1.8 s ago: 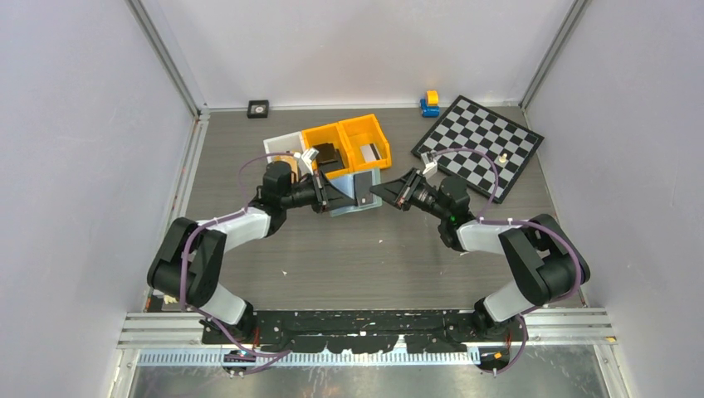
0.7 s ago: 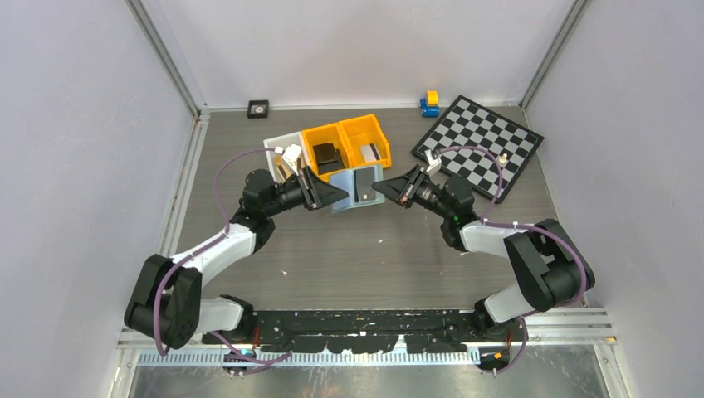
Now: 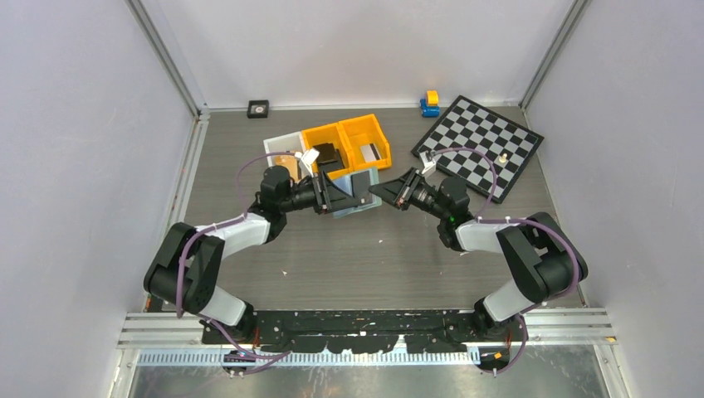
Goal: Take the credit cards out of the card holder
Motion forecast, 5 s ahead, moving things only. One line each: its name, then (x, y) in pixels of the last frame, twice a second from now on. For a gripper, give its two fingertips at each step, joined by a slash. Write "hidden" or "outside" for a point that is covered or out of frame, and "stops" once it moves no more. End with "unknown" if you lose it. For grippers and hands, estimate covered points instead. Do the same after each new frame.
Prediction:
light blue card holder: (355, 192) (356, 191) (358, 192) (359, 191) (361, 187) (362, 187) (363, 188) (374, 184) (397, 177) (400, 180) (400, 182)
first black credit card: (361, 187) (360, 185) (359, 188) (357, 189) (354, 186) (352, 186) (350, 187) (346, 187) (338, 176) (330, 162) (327, 158)
robot's left gripper: (355, 204)/(358, 202) (358, 202)/(358, 201) (355, 205)/(355, 204) (351, 206)/(351, 206) (350, 202)/(352, 200) (349, 196)/(351, 194) (350, 193)/(351, 192) (343, 198)/(343, 198) (336, 183)/(336, 183) (328, 161)/(329, 160) (323, 161)/(331, 154)
robot's right gripper: (369, 189)/(370, 189) (368, 183)/(369, 184) (368, 188)/(368, 188) (371, 187)/(372, 188) (372, 183)/(372, 183) (371, 182)/(371, 182) (371, 183)/(371, 183) (389, 181)/(390, 182) (415, 177)/(415, 178) stops

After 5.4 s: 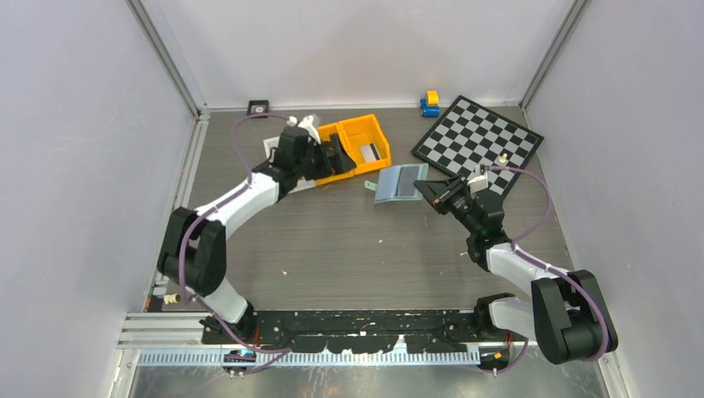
light blue card holder: (400, 184) (401, 184) (411, 181) (424, 176) (426, 174) (426, 174) (426, 174) (430, 177) (431, 184) (422, 194) (414, 202)
robot's left gripper: (329, 170)/(354, 164) (349, 193)/(374, 202) (394, 208)/(414, 228) (404, 205)/(424, 225) (405, 205)/(426, 224) (405, 205)/(428, 222) (407, 207)/(430, 222) (410, 212)/(435, 228) (405, 215)/(428, 234) (405, 206)/(429, 226) (403, 204)/(425, 221)
robot's right gripper: (417, 182)/(417, 183) (418, 183)/(418, 184) (420, 183)/(420, 184) (431, 178)/(432, 179) (434, 176)/(435, 177) (435, 176)/(436, 177) (435, 175)/(436, 176) (440, 178)/(441, 179) (438, 191)/(440, 193) (439, 196)/(440, 197) (427, 204)/(428, 205)

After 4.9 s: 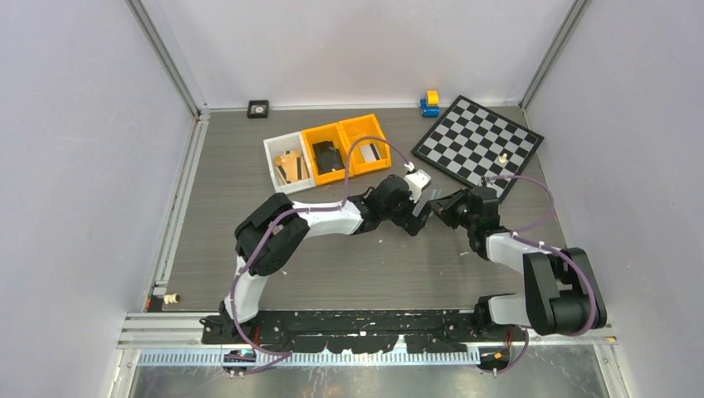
light blue card holder: (416, 201) (413, 202) (411, 202) (410, 202) (410, 201) (410, 202) (407, 201) (403, 198) (385, 196) (387, 185) (388, 180)
robot's left gripper: (403, 205)/(425, 224) (401, 204)/(423, 218) (402, 205)/(423, 218) (405, 204)/(427, 216) (405, 204)/(428, 215) (405, 203)/(428, 215) (389, 200)/(412, 211) (368, 196)/(394, 206) (363, 200)/(380, 197) (352, 188)/(367, 184) (358, 187)/(368, 182)
robot's right gripper: (429, 203)/(430, 204) (426, 203)/(427, 204) (426, 202)/(427, 203) (427, 199)/(428, 200) (427, 198)/(428, 199) (426, 198)/(427, 199) (423, 199)/(424, 200) (421, 195)/(422, 196) (403, 191)/(403, 192) (407, 182)/(407, 183) (408, 180)/(408, 180)

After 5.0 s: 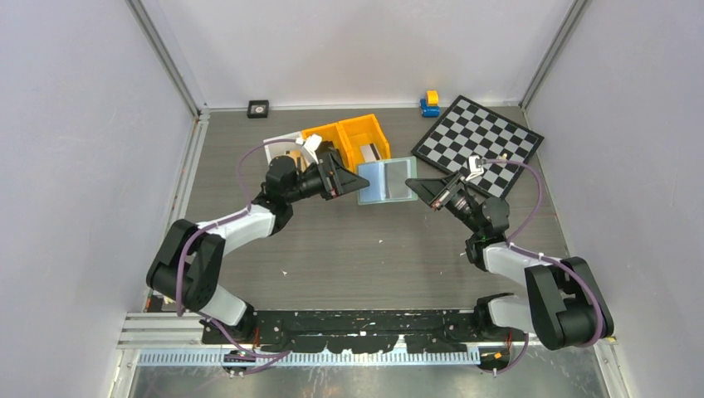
light blue card holder: (387, 180) (400, 178) (401, 179) (395, 180) (392, 180) (388, 181) (383, 184) (377, 185) (361, 192) stops
robot's left gripper: (357, 187)/(368, 182) (337, 179)/(353, 177) (339, 192)/(354, 188) (359, 198)/(372, 199) (370, 198)/(379, 200) (370, 195)/(375, 197) (367, 191)/(372, 193) (363, 190)/(364, 190) (350, 198)/(351, 198) stops
robot's right gripper: (408, 180)/(408, 180) (420, 180)/(420, 180) (422, 181)/(423, 182) (416, 180)/(417, 181) (414, 181)/(414, 181) (412, 182)/(412, 182) (404, 186)/(404, 186) (399, 187)/(399, 188) (382, 187)/(386, 188) (376, 191)/(387, 193) (379, 191)/(390, 193)

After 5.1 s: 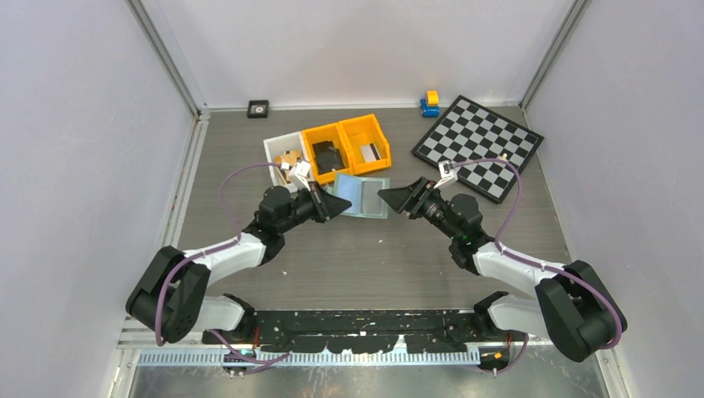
light blue card holder: (362, 197) (354, 195) (353, 185) (355, 185) (357, 187) (360, 190) stops
robot's right gripper: (380, 191)/(390, 194) (383, 194)/(394, 199) (380, 193)/(389, 199) (378, 190)/(385, 194) (373, 193)/(378, 196) (371, 194)/(372, 195) (364, 199)/(371, 200) (358, 202)/(370, 203) (354, 208)/(367, 208) (357, 206)/(370, 206) (372, 198)/(379, 200)

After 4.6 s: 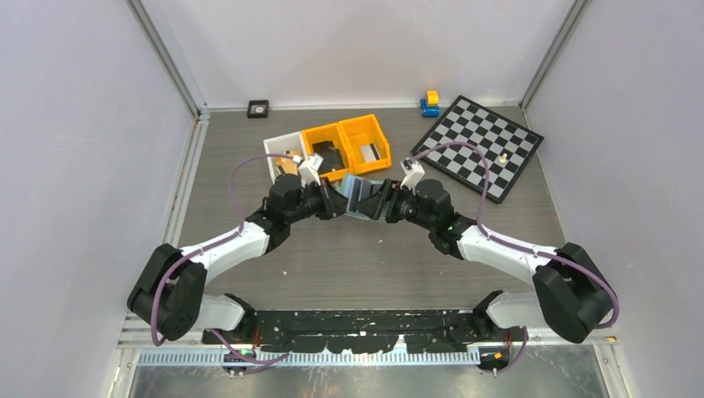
robot's left gripper: (354, 203)/(354, 203) (350, 202)/(351, 202) (343, 197)/(346, 196) (344, 197)/(347, 195) (346, 198)/(347, 198) (342, 195)/(342, 195) (342, 204)/(342, 204) (340, 204)/(340, 204) (345, 202)/(345, 202) stops
robot's right gripper: (358, 204)/(370, 205) (372, 198)/(379, 199) (377, 196)/(378, 196) (378, 197)/(378, 197) (378, 198)/(382, 199) (390, 189)/(395, 191) (380, 192)/(383, 194) (368, 192)/(371, 193) (366, 195)/(368, 196) (362, 195)/(363, 195) (363, 192)/(363, 192)

